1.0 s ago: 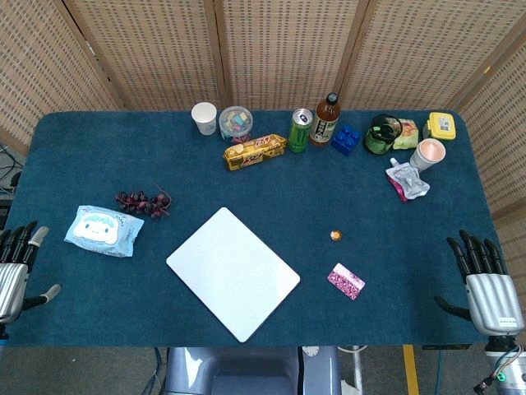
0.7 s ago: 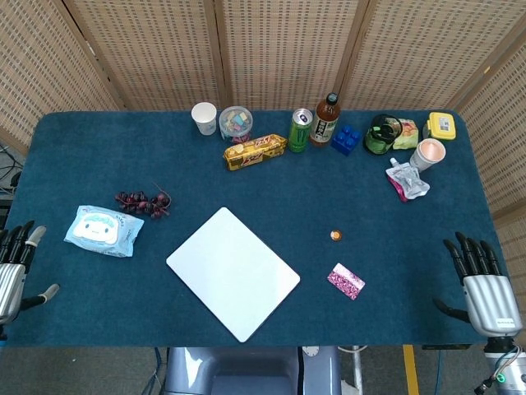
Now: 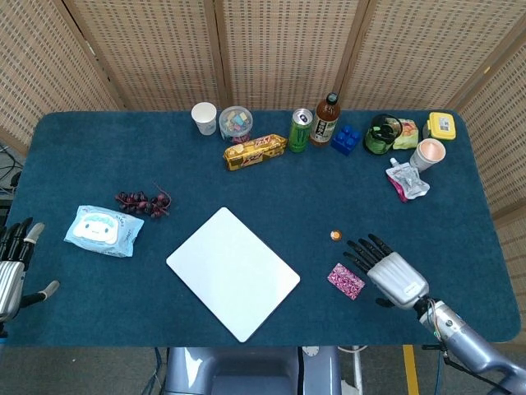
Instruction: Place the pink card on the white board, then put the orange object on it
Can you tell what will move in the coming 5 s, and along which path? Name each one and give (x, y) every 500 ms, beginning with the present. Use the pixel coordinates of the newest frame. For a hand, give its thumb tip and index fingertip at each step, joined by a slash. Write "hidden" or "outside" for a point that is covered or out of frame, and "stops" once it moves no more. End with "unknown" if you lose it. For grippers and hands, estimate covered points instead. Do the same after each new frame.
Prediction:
pink patterned card: (346, 281) (346, 281) (346, 281) (346, 281) (342, 281) (328, 277) (280, 281) (233, 262) (223, 254) stops
left robot hand: (58, 282)/(43, 224) (60, 280)/(46, 222) (61, 280)/(48, 222) (62, 280)/(48, 222) (62, 280)/(48, 221) (62, 280)/(48, 221) (60, 279)/(46, 220) (58, 277)/(44, 218) (61, 277)/(48, 219) (64, 278)/(53, 220) (65, 278)/(54, 220)
right robot hand: (376, 301)/(344, 253) (364, 296)/(330, 259) (358, 293)/(330, 263) (355, 292)/(330, 264) (349, 294)/(325, 264) (337, 292)/(312, 262) (289, 294)/(261, 266) (265, 290)/(230, 254) (310, 256)/(282, 212) (335, 245)/(323, 215) (341, 239)/(338, 219)

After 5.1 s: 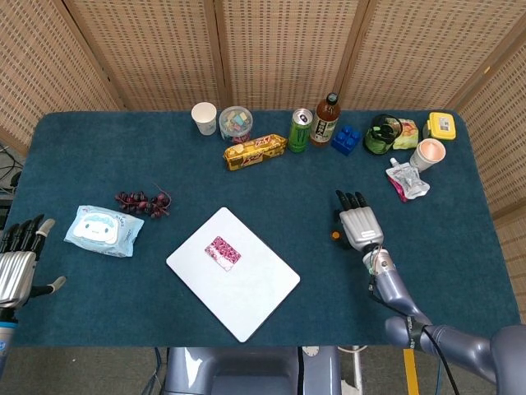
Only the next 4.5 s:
small round orange object: (335, 235) (335, 235) (335, 235) (332, 237) (296, 235) (242, 247) (219, 254) stops
right robot hand: (339, 239)/(335, 220) (337, 238)/(334, 225) (337, 239)/(334, 228) (334, 240)/(331, 230) (299, 239)/(296, 227) (245, 253)/(238, 237) (222, 261)/(212, 239) (229, 263)/(212, 220) (257, 243)/(243, 195) (340, 216)/(334, 165)

